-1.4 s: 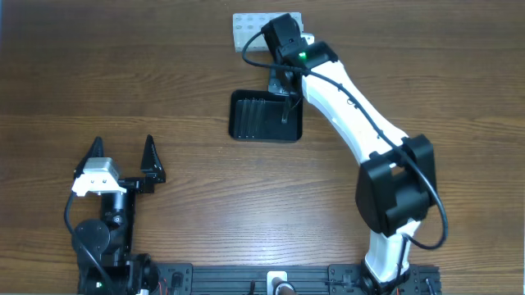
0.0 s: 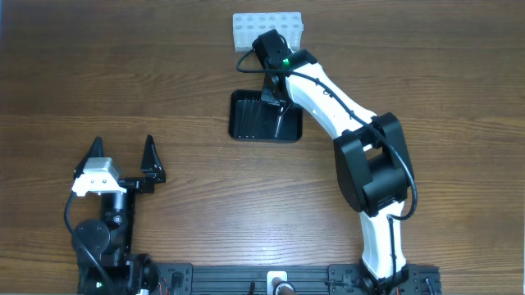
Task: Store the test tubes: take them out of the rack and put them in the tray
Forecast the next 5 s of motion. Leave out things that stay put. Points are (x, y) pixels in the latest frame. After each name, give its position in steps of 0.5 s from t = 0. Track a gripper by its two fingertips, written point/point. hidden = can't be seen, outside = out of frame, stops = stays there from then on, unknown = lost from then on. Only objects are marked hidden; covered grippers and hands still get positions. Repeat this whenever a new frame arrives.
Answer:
clear test tube: (280, 121) (286, 121) (290, 120) stops
robot's right gripper: (281, 97)/(286, 98) (272, 97)/(291, 100) (303, 21)/(341, 23) (388, 37)/(447, 44) (380, 116)/(429, 124) (371, 141)/(416, 149) (372, 147)/(418, 154) (366, 149)/(411, 152) stops

